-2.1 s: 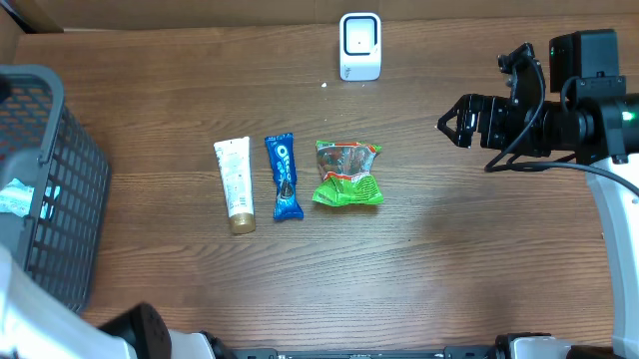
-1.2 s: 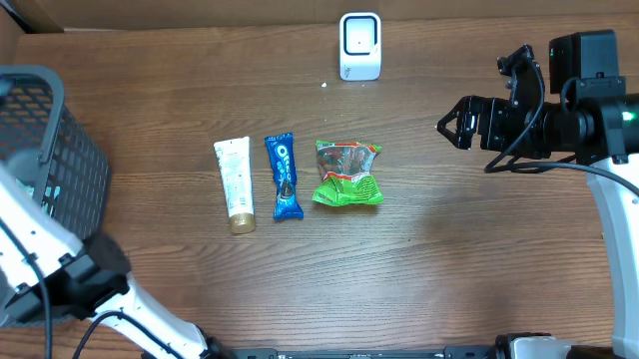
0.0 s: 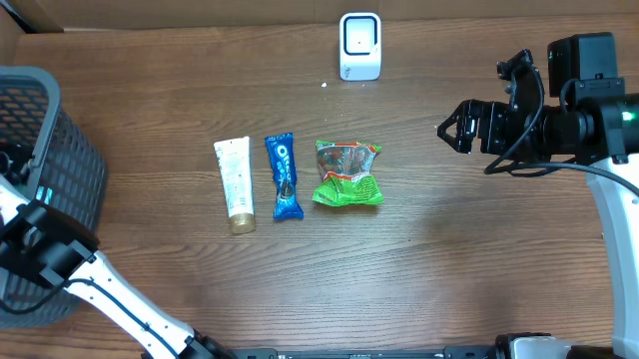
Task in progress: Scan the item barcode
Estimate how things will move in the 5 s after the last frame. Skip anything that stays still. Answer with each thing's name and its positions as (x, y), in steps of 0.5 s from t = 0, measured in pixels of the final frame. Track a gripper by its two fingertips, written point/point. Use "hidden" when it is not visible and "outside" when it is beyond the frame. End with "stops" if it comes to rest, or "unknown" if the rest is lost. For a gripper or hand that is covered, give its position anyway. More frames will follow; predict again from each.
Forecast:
teal wipes packet: (24, 198) (24, 198) (22, 195) (20, 194) hidden (2, 120) (86, 92) (233, 124) (378, 139) (393, 164) (396, 169)
robot's left gripper: (20, 208)/(40, 172) (38, 190)/(38, 189) (35, 196)/(41, 184) outside/(6, 172) (26, 214)/(35, 190) (29, 183)/(29, 183) (37, 76)/(37, 76) (217, 139)/(217, 139) (383, 154)/(383, 154) (376, 179)/(414, 187) (284, 95)/(340, 92)
robot's right gripper: (439, 133)/(486, 140) (439, 133)/(485, 140) (439, 132)/(485, 139) (438, 129)/(485, 136) (439, 132)/(485, 139) (438, 131)/(485, 138) (438, 129)/(485, 136) (440, 127)/(487, 133) (484, 117)/(529, 132) (499, 118)/(545, 137) (441, 137)/(476, 154)

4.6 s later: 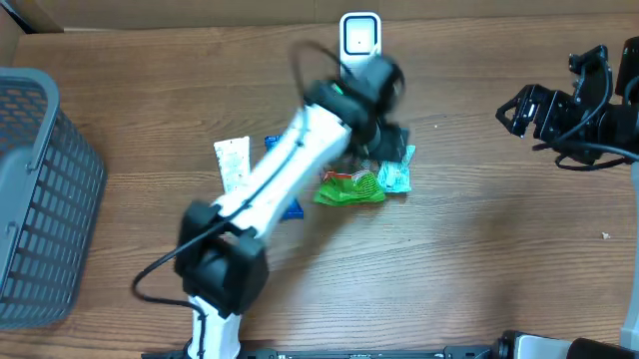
teal wipes packet: (396, 169) (396, 169) (395, 168) (397, 168) (401, 168) (399, 171) (411, 174) (421, 166) stops
robot's left gripper: (365, 159)/(405, 164) (277, 97)/(336, 94) (224, 92)/(280, 82) stops
robot's right gripper: (497, 115)/(543, 134) (428, 145)/(461, 164) (390, 173)/(411, 195) (416, 178)/(429, 190) (401, 155)/(415, 162) (380, 179)/(401, 181) (426, 187)/(461, 183) (438, 138)/(452, 139) (415, 166)/(421, 166) (415, 177)/(436, 181) (441, 128)/(480, 130)

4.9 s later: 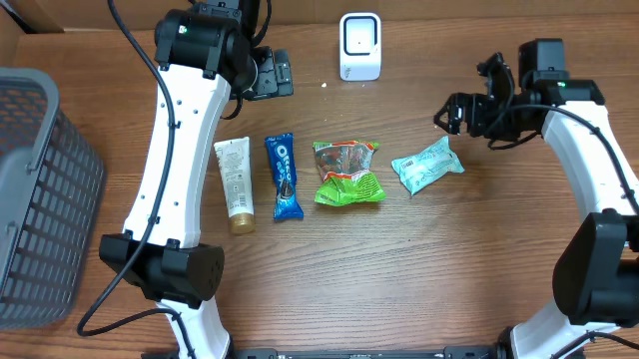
teal wipes packet: (427, 166) (421, 168) (415, 170) (414, 159) (414, 133) (400, 108) (386, 58) (372, 21) (360, 24) stops
robot's right gripper: (437, 121)/(475, 125) (430, 159)/(456, 158) (426, 164)/(436, 165) (430, 163)/(431, 163) (438, 122)/(438, 122) (425, 93)/(426, 93) (385, 72)/(385, 72) (384, 14)/(384, 14) (362, 21)/(362, 21) (368, 28)/(368, 28) (366, 27)/(366, 27)

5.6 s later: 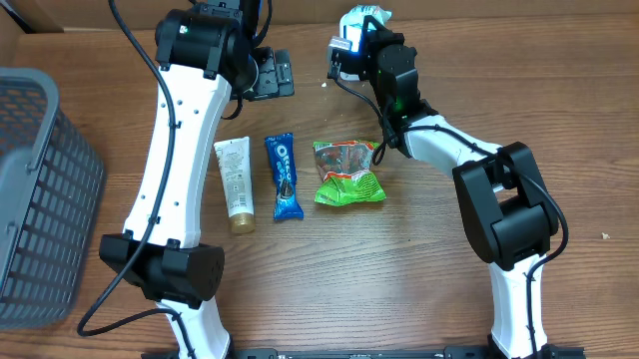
teal wipes packet: (364, 20) (362, 21) (442, 67) (521, 114) (561, 140) (574, 152) (588, 165) (593, 170) stops
green snack bag: (348, 174) (348, 174) (348, 174) (348, 174) (348, 174) (348, 174) (348, 174) (348, 174) (377, 167) (378, 165) (387, 160)
robot's right gripper: (370, 21)/(370, 21) (370, 22)/(370, 22) (395, 34)/(395, 34) (549, 109)/(549, 110) (609, 159)/(609, 160) (575, 122)/(603, 162) (363, 137)/(398, 147) (347, 167)/(370, 178) (389, 155)/(402, 156) (386, 149)/(419, 173) (368, 170)/(370, 172)

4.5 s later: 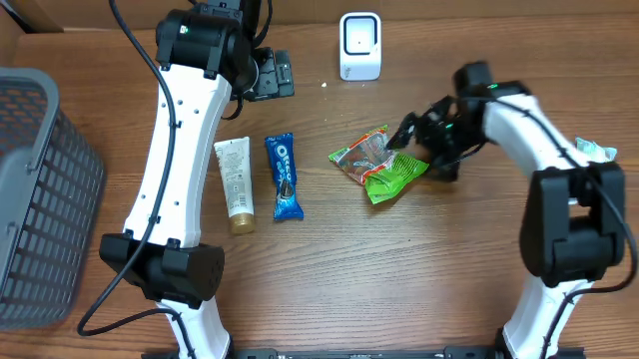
green snack bag: (378, 165) (387, 160) (396, 155) (396, 152) (390, 148) (404, 134) (419, 112) (434, 90) (441, 92) (401, 25) (377, 5)
robot's right gripper: (386, 149)/(419, 173) (368, 170)/(370, 172) (422, 141)/(447, 159) (375, 155)/(407, 170) (397, 159)/(398, 159) (420, 130)/(420, 131) (439, 99)/(439, 99) (442, 99)/(442, 99) (448, 105)/(448, 105) (416, 44)/(416, 44) (394, 8)/(394, 8)

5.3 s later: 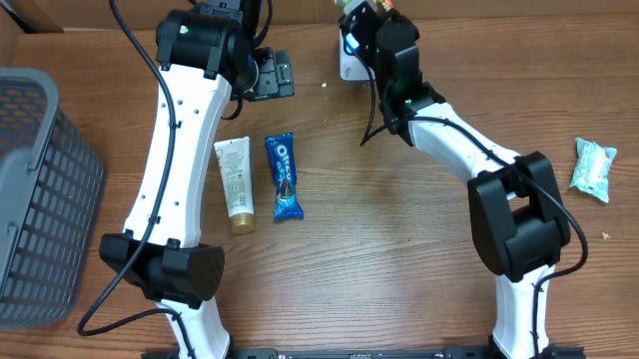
green snack bag: (365, 2) (346, 5) (345, 3) (358, 8) (454, 48) (565, 88) (554, 127) (568, 132) (574, 134) stops
robot's left gripper: (227, 96)/(282, 86) (227, 96)/(282, 86) (227, 96)/(282, 86) (227, 96)/(282, 86) (227, 96)/(282, 86) (227, 96)/(282, 86) (227, 96)/(282, 86) (227, 96)/(282, 86) (227, 96)/(282, 86) (226, 96)/(282, 86) (146, 107)/(204, 90)
robot's right gripper: (377, 9)/(377, 9) (364, 15)/(364, 15) (362, 12)/(362, 12) (372, 20)/(372, 20) (461, 63)/(461, 63) (567, 100)/(567, 100) (567, 135)/(567, 135) (592, 129)/(598, 138) (549, 69)/(575, 110) (404, 86)/(444, 98) (299, 138)/(339, 137)

